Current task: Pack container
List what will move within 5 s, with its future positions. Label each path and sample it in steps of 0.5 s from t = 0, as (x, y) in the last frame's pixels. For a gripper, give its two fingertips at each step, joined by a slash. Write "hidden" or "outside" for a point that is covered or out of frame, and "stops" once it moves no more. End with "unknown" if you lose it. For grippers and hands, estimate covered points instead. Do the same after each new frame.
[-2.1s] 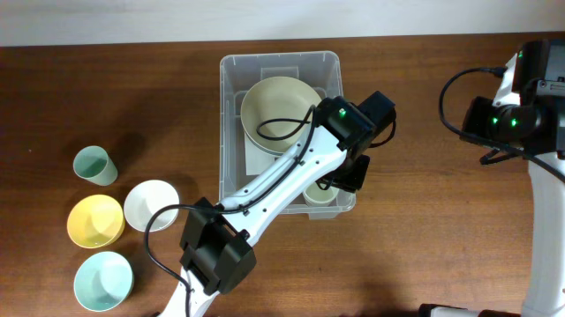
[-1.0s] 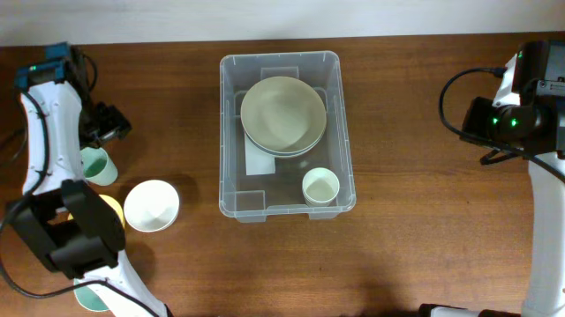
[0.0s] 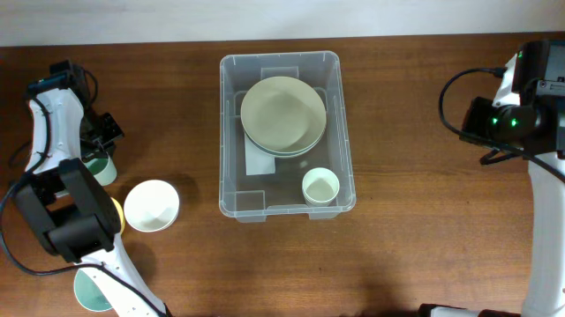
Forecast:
green cup: (95, 166) (147, 130) (275, 155) (320, 184) stops
small white bowl: (152, 205) (152, 205) (152, 205) (152, 205) (152, 205) (152, 205) (152, 205) (152, 217) (147, 177) (241, 145) (251, 167)
robot's left gripper: (106, 153)/(106, 153) (156, 101)/(156, 101) (313, 146)/(313, 146) (331, 176)/(332, 177) (285, 163)/(312, 169) (116, 149)/(155, 129) (159, 210)/(189, 193) (175, 207)/(177, 207) (173, 159)/(173, 159) (264, 138)/(264, 138) (281, 183)/(281, 183)

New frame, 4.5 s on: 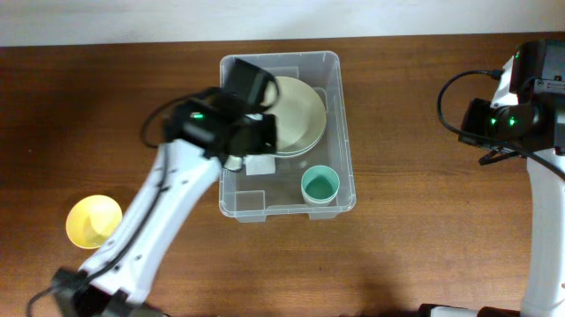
small white bowl: (241, 145) (251, 167) (260, 184) (260, 184) (260, 184) (260, 184) (260, 184) (260, 184) (260, 184) hidden hidden
small yellow bowl: (94, 222) (94, 222) (94, 222) (94, 222) (94, 222) (102, 217) (110, 170) (241, 145) (260, 183) stops
robot's left gripper: (264, 138)/(264, 138) (281, 183)/(281, 183) (258, 169)/(277, 170) (93, 143)/(131, 124) (100, 213)/(126, 191) (123, 208)/(127, 205) (133, 149)/(133, 149) (261, 139)/(261, 139) (283, 176)/(284, 176) (218, 156)/(248, 154) (88, 207)/(124, 178)

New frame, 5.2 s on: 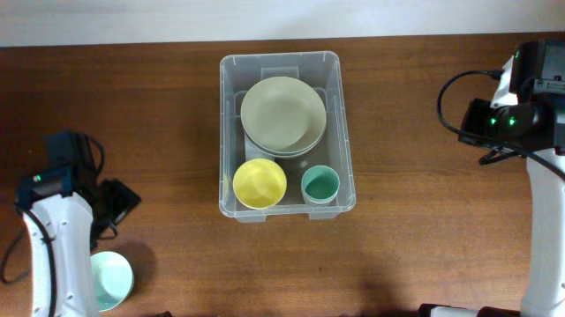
small mint green bowl: (103, 281) (104, 282) (109, 276) (115, 262) (164, 173) (240, 149) (260, 183) stops
robot's left gripper: (95, 240)/(126, 207) (125, 274)/(153, 240) (131, 261)/(147, 242) (135, 241)/(135, 241) (188, 131)/(188, 130) (280, 155)/(280, 155) (266, 174)/(294, 175) (139, 112)/(177, 99) (121, 113)/(166, 101) (132, 126)/(176, 116) (119, 128)/(169, 119)
robot's right gripper: (464, 127)/(488, 134) (464, 128)/(488, 134) (464, 128)/(488, 134) (464, 127)/(488, 134) (463, 127)/(487, 134) (461, 128)/(484, 135) (461, 128)/(484, 135) (450, 100)/(477, 106) (402, 80)/(450, 86) (405, 97)/(454, 102) (421, 130)/(474, 138)

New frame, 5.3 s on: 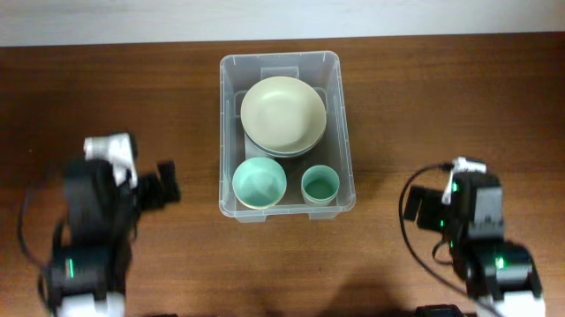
robot's left gripper: (120, 172)/(171, 162) (123, 218)/(174, 206) (123, 219)/(174, 207) (124, 219)/(174, 207) (124, 219)/(174, 207) (124, 219)/(174, 207) (124, 219)/(174, 207) (124, 219)/(174, 207) (125, 203)/(178, 199) stops
robot's right gripper: (413, 190)/(462, 199) (411, 201)/(460, 210) (405, 204)/(453, 212) (411, 213)/(461, 219) (393, 194)/(443, 187) stops

